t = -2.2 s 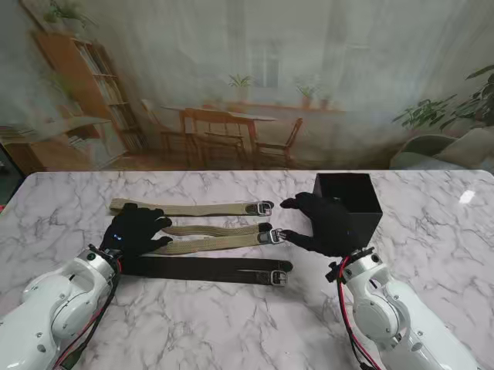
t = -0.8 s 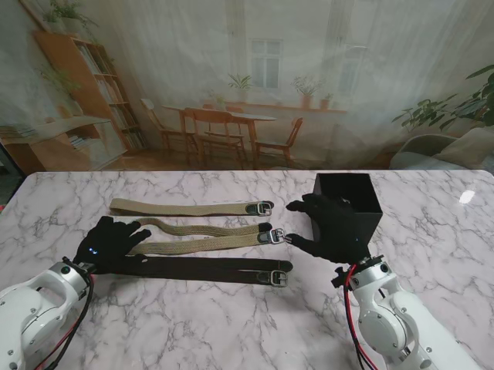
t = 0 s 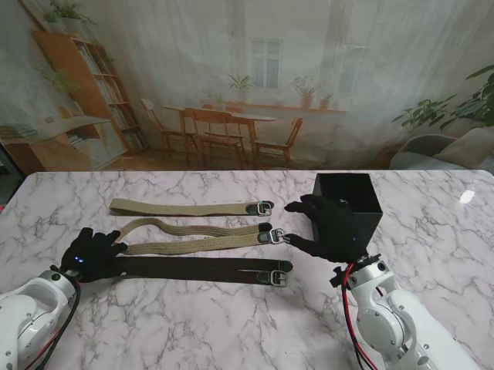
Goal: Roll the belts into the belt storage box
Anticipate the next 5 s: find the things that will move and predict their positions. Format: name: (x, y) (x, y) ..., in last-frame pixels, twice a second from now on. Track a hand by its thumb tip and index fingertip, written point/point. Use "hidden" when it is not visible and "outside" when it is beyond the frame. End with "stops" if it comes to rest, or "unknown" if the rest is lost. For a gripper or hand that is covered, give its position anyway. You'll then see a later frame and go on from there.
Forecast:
dark brown belt: (202, 270) (202, 270) (202, 269) (202, 268) (218, 265) (235, 262) (249, 260) (248, 257) (252, 255) (258, 256) (258, 254)
left hand: (125, 267)/(127, 247) (123, 269)/(124, 245) (121, 269)/(122, 244) (122, 267)/(123, 244) (154, 257)/(157, 238) (188, 247)/(192, 232) (213, 238)/(219, 226) (198, 237)/(204, 224) (168, 243)/(175, 231) (158, 256)/(169, 236) (169, 270)/(187, 223)
right hand: (283, 238)/(285, 208) (283, 238)/(286, 208) (284, 237)/(287, 208) (286, 237)/(288, 210) (265, 249)/(268, 220) (243, 262)/(246, 231) (227, 272)/(231, 242) (242, 270)/(244, 246) (272, 266)/(270, 246) (283, 267)/(282, 247) (283, 266)/(281, 244)

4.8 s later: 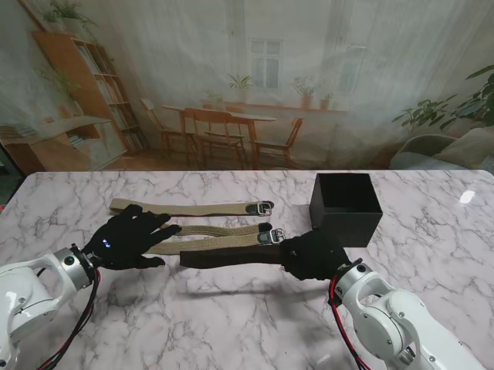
dark brown belt: (258, 255) (258, 254) (257, 254) (254, 254) (237, 259) (220, 277) (225, 299) (228, 301) stops
left hand: (164, 263)/(181, 229) (175, 272)/(192, 224) (184, 269)/(196, 236) (187, 266)/(195, 247) (156, 270)/(164, 256) (127, 281)/(133, 270) (128, 291)/(133, 278) (138, 300)/(144, 281) (144, 305)/(150, 284) (146, 309)/(154, 285) (149, 309)/(157, 285)
right hand: (283, 267)/(281, 246) (283, 265)/(282, 243) (285, 264)/(285, 243) (288, 263)/(288, 243) (293, 267)/(294, 248) (296, 276)/(296, 256) (294, 288)/(291, 269) (298, 297)/(295, 277) (306, 291)/(301, 268) (316, 287)/(311, 269) (316, 285)/(313, 268)

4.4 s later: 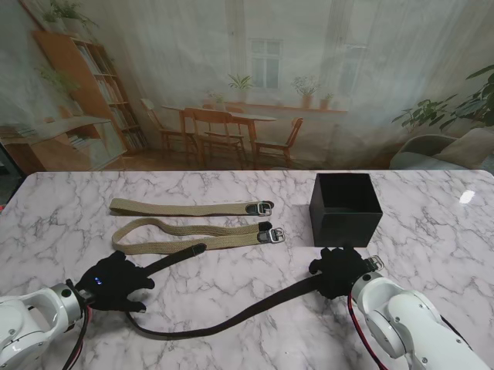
left hand: (145, 309)/(154, 284) (149, 309)/(157, 285) (152, 309)/(160, 286) (156, 303)/(164, 280) (164, 277)/(172, 253) (178, 264)/(185, 240) (181, 265)/(188, 242) (181, 266)/(188, 243) stops
right hand: (316, 287)/(311, 269) (316, 286)/(312, 268) (317, 285)/(314, 267) (322, 281)/(317, 264) (344, 267)/(326, 254) (367, 281)/(343, 281) (367, 287)/(350, 283) (365, 299)/(352, 285) (350, 298)/(342, 283) (342, 293)/(337, 276) (333, 286)/(316, 261)

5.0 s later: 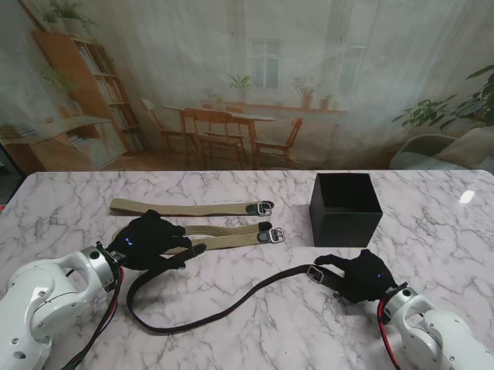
left hand: (185, 266)/(191, 244) (185, 266)/(191, 245) (185, 267)/(191, 245) (187, 267)/(194, 245) (193, 265)/(199, 244) (196, 264)/(202, 243) stops
right hand: (333, 286)/(316, 261) (329, 284)/(314, 267) (325, 281)/(312, 272) (322, 287)/(314, 275) (324, 291)/(317, 276) (326, 295)/(317, 280) (323, 299)/(316, 282) (319, 295)/(311, 277) (312, 287)/(297, 268) (310, 293)/(296, 271) (310, 299)/(297, 276)

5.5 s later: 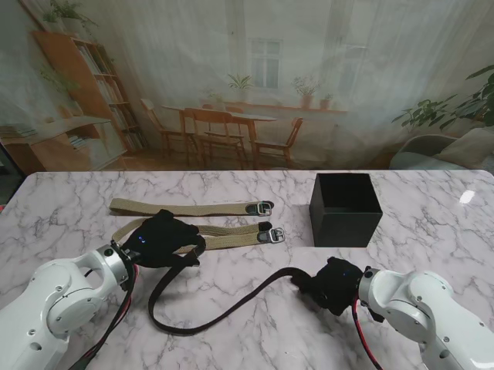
right hand: (315, 299)/(296, 281) (315, 301)/(296, 283) (317, 303)/(296, 284) (314, 303)/(295, 282) (311, 303)/(295, 279) (310, 303)/(294, 276) (310, 302)/(293, 274) (308, 305)/(290, 275) (305, 303)/(291, 279) (298, 298)/(286, 279) (287, 293)/(274, 276)

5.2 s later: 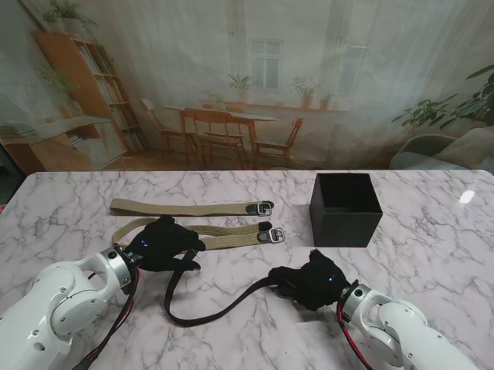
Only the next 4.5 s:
dark brown belt: (239, 291) (243, 291) (245, 294) (246, 296) (248, 293) (250, 295) (255, 297) (258, 298) (259, 300) (256, 304)
right hand: (283, 291)/(270, 274) (287, 298)/(277, 280) (291, 303)/(280, 286) (292, 304)/(278, 289) (295, 303)/(280, 286) (298, 305)/(283, 288) (299, 308)/(286, 289) (302, 309)/(289, 290) (304, 308)/(290, 290) (298, 308)/(287, 290)

